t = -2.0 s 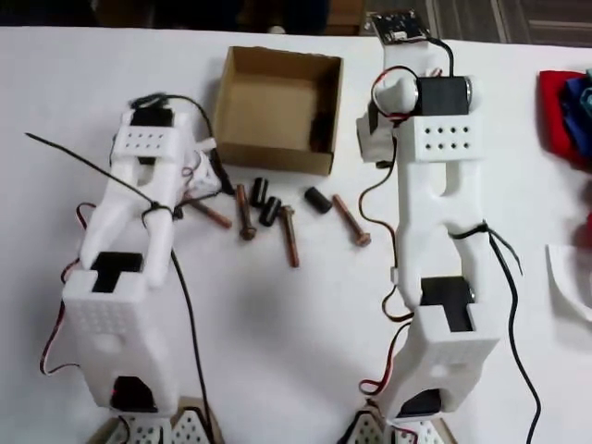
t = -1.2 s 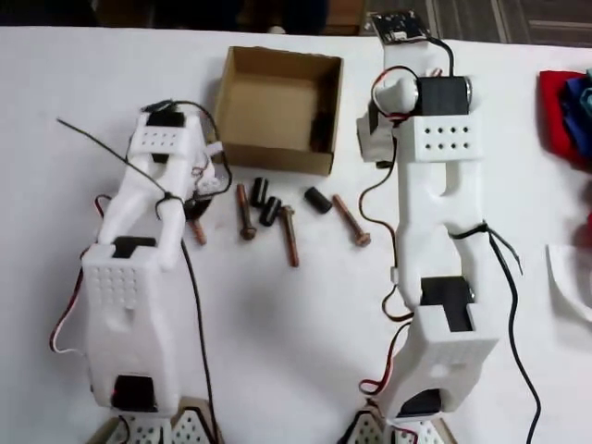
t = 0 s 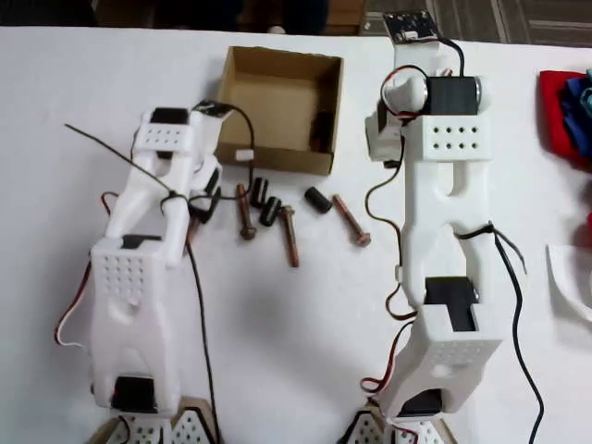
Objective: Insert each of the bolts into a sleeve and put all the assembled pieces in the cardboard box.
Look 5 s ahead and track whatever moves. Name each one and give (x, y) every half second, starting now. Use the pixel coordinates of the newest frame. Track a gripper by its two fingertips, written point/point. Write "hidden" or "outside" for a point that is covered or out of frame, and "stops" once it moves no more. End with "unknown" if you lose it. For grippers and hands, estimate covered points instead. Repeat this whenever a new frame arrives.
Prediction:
copper bolt: (195, 222) hidden (194, 197) (195, 167) (226, 145) (258, 136) (280, 151) (287, 136) (290, 142) (308, 159) (318, 148)
black sleeve: hidden hidden hidden (316, 201) (277, 175) (291, 184) (312, 177) (304, 180) (312, 180) (318, 180) hidden
left gripper: (203, 222)/(189, 217) (201, 216)/(188, 212) (203, 192)/(188, 187) (197, 151)/(179, 153) (221, 126)/(201, 133) (255, 116)/(234, 122) (280, 129)/(260, 134) (288, 114)/(267, 118) (291, 119)/(270, 124) (314, 140)/(295, 143) (293, 169)/(267, 170)
right gripper: (401, 117)/(418, 116) (406, 136)/(423, 134) (376, 198)/(393, 194) (322, 208)/(339, 201) (266, 180)/(286, 171) (281, 184)/(300, 176) (302, 176)/(322, 168) (294, 178)/(313, 171) (302, 177)/(321, 169) (305, 177)/(325, 169) (310, 158)/(330, 151)

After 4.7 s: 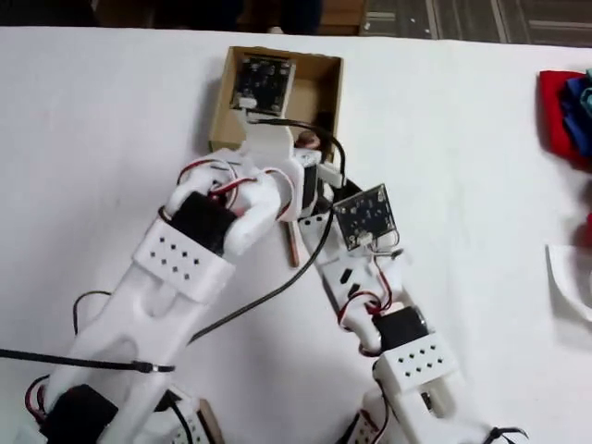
copper bolt: (314, 166) (320, 137) (326, 108) (323, 82) (301, 97) (299, 115) hidden hidden (307, 131) hidden hidden
left gripper: (323, 148)/(304, 151) (273, 183)/(242, 183) (222, 219)/(179, 216) (183, 247)/(130, 242) stops
right gripper: (306, 177)/(327, 169) (313, 145)/(332, 139) (320, 114)/(338, 109) (317, 86)/(334, 83) (295, 101)/(311, 97) (292, 118)/(308, 114) (294, 126)/(314, 120) (301, 129)/(323, 124) (310, 129)/(333, 125) (308, 177)/(333, 167) (306, 201)/(331, 189)

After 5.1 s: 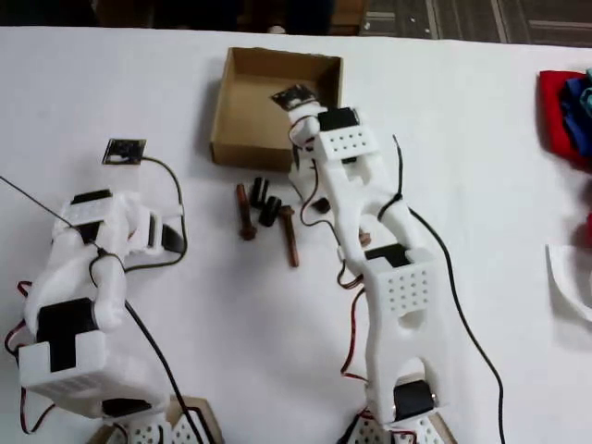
copper bolt: (245, 213) (245, 213) (245, 213) (245, 213) (246, 213) (247, 212) (253, 211) (253, 211) (248, 215) (223, 223) (198, 231)
left gripper: (183, 247)/(130, 242) (183, 247)/(130, 242) (214, 228)/(164, 220) (243, 216)/(199, 206) (256, 231)/(225, 219) (245, 235)/(231, 224) (262, 224)/(245, 233) (261, 217)/(249, 220) (259, 228)/(243, 228) (223, 226)/(213, 235) (187, 224)/(183, 241)
right gripper: (306, 203)/(330, 191) (310, 208)/(326, 198) (342, 204)/(358, 197) (372, 205)/(389, 201) (388, 224)/(405, 220) stops

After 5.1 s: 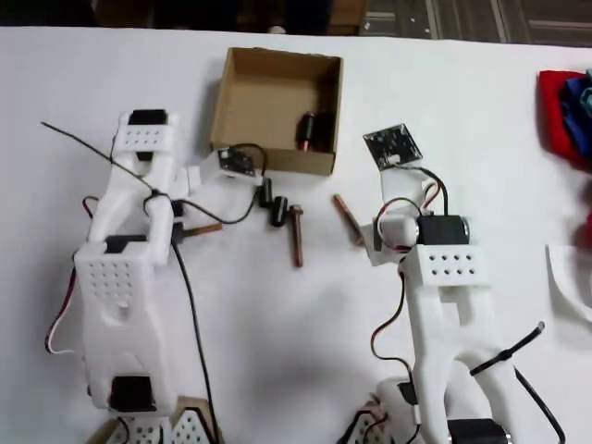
copper bolt: (193, 232) (197, 241) (198, 245) (198, 253) (198, 256) (199, 246) (200, 230) (202, 214) (202, 209) (196, 219) (203, 221)
left gripper: (179, 224)/(177, 242) (197, 226)/(169, 233) (206, 233)/(166, 238) (206, 246)/(173, 257) (207, 250)/(176, 263) (210, 241)/(179, 254) (213, 228)/(184, 243) (215, 214)/(189, 231) (214, 209)/(193, 223) (201, 219)/(189, 219) (212, 220)/(196, 215)

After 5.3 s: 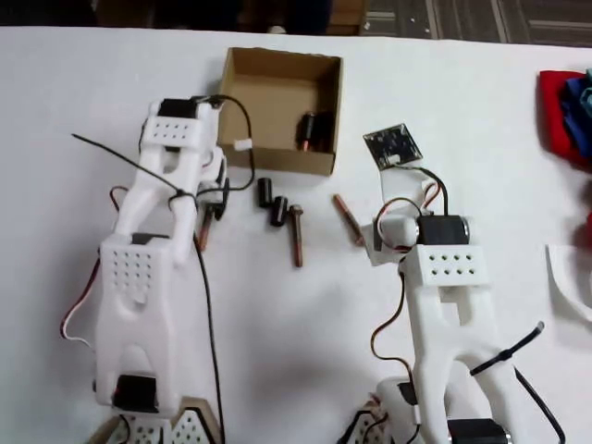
copper bolt: (207, 222) (207, 221) (210, 208) (216, 187) (221, 166) (252, 158) (289, 154) (313, 156) (318, 169) (322, 185) (327, 203)
black sleeve: hidden hidden hidden hidden (352, 219) (341, 222) (326, 225) (319, 226) (323, 224) stops
left gripper: (218, 220)/(200, 212) (220, 214)/(201, 210) (222, 196)/(202, 196) (224, 171)/(204, 173) (226, 146)/(205, 151) (257, 137)/(236, 141) (295, 131)/(273, 134) (321, 133)/(300, 135) (330, 148)/(309, 148) (336, 166)/(315, 164) (340, 186)/(320, 184)
right gripper: (388, 226)/(405, 221) (388, 226)/(405, 221) (378, 224)/(396, 219) (361, 222)/(381, 216) (345, 220)/(366, 213) (329, 221)/(351, 214) (314, 223)/(337, 216) (307, 223)/(330, 216) (312, 222)/(335, 214) stops

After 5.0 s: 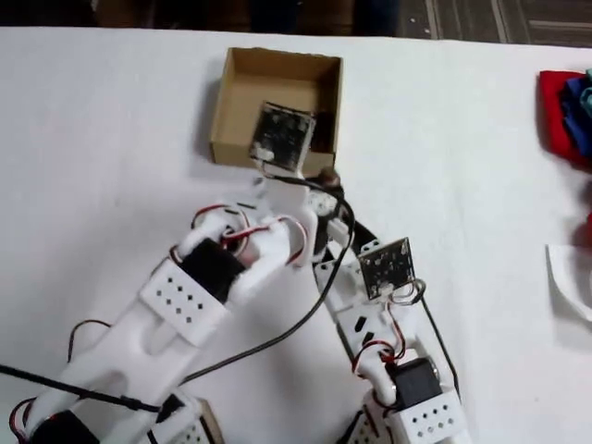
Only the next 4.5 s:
copper bolt: (327, 203) hidden (367, 215) (359, 95) (304, 104) (302, 113) (299, 118) (288, 132) (264, 133) hidden
black sleeve: (325, 224) (325, 224) (367, 216) (359, 94) hidden hidden hidden (285, 134) (263, 132) hidden
left gripper: (340, 186)/(320, 184) (355, 210)/(314, 190) (220, 231)/(154, 203) (173, 276)/(151, 272) stops
right gripper: (314, 220)/(338, 213) (314, 220)/(338, 213) (357, 207)/(381, 203) (349, 91)/(368, 87) (296, 106)/(313, 102) (294, 116)/(311, 111) (291, 121)/(308, 116) (289, 124)/(314, 117) (286, 115)/(314, 109) (251, 125)/(277, 116)

